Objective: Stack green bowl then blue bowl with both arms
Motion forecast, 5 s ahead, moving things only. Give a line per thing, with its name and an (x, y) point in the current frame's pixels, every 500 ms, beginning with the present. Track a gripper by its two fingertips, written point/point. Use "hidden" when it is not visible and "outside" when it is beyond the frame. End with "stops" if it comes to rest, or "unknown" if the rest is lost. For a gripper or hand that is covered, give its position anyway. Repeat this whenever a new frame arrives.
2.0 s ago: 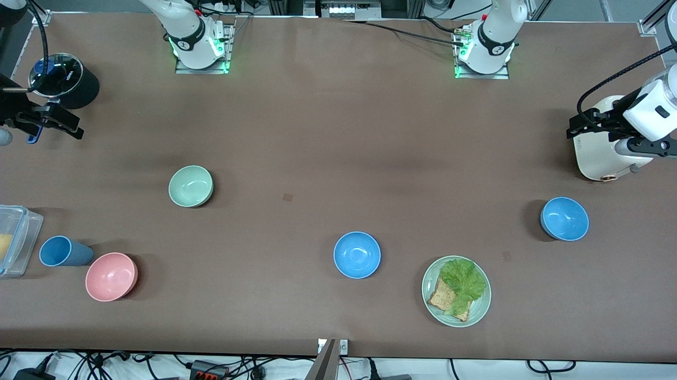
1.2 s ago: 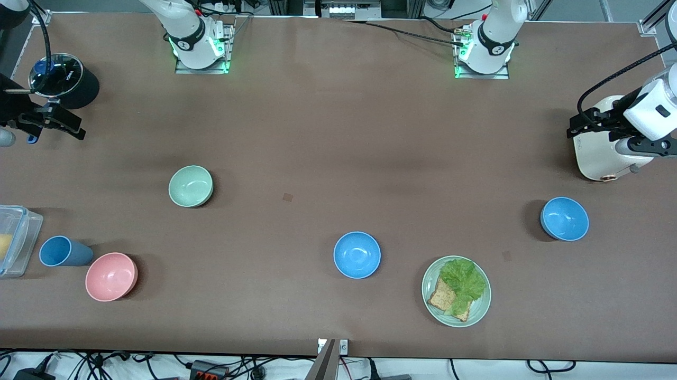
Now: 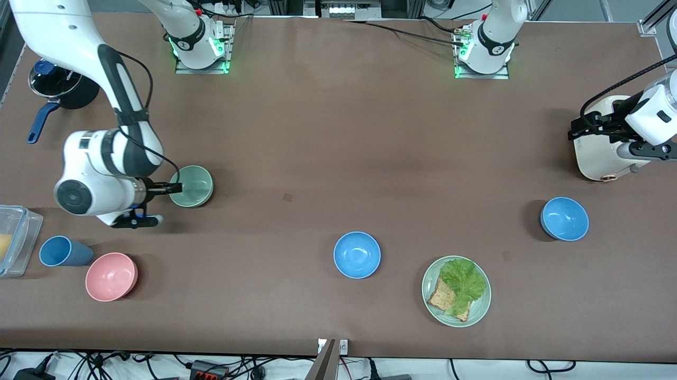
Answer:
green bowl: (190, 187) (190, 187) (191, 185) (248, 178) (304, 165) (335, 156) (341, 155) stops
robot's left gripper: (570, 137)/(608, 140) (570, 138)/(608, 140) (578, 143)/(615, 144) (579, 146)/(615, 146) (578, 154)/(613, 154) (584, 162)/(618, 160) (583, 180)/(616, 178) (587, 197)/(618, 196) (577, 207)/(605, 208) (574, 211)/(602, 212) (565, 213)/(587, 214)
robot's right gripper: (148, 188)/(176, 187) (164, 186)/(179, 185) (170, 184)/(174, 184) (209, 188)/(210, 188) (286, 165)/(287, 165) (321, 153)/(322, 153) (318, 154)/(330, 154) (259, 181)/(290, 185) (163, 197)/(195, 207) (82, 196)/(118, 202) (24, 173)/(66, 175)

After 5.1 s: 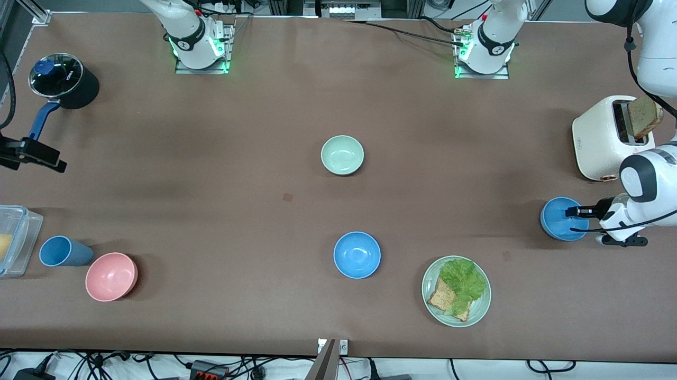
blue bowl: (564, 218) (566, 210) (553, 196) (507, 170) (428, 159) (368, 161) (350, 159) (346, 155) (348, 155) (342, 151) (342, 152)
robot's left gripper: (567, 214)/(583, 214) (586, 212)/(587, 212) (581, 203)/(582, 204) (530, 162)/(531, 162) (439, 149)/(441, 149) (374, 151)/(375, 150) (364, 155)/(365, 155) (366, 148)/(367, 148) (368, 148)/(369, 148) (361, 145)/(362, 145) (360, 148)/(370, 145)
robot's right gripper: (21, 166)/(63, 168) (34, 149)/(75, 151) (42, 136)/(82, 138) stops

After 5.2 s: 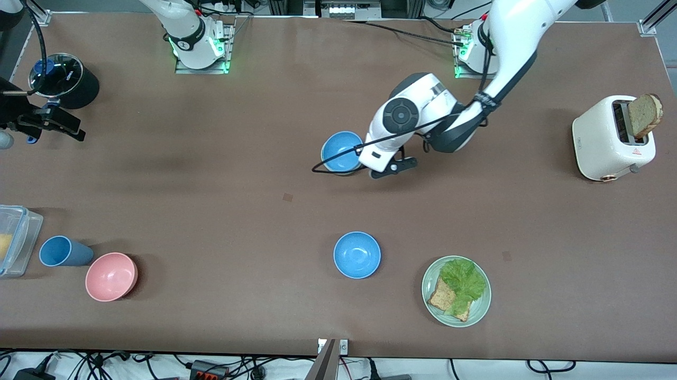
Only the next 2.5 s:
robot's left gripper: (367, 151)/(379, 148) (397, 156)/(410, 153) (454, 162)/(476, 162) (497, 168)/(535, 172) (520, 171)/(558, 176) (551, 178)/(590, 178)

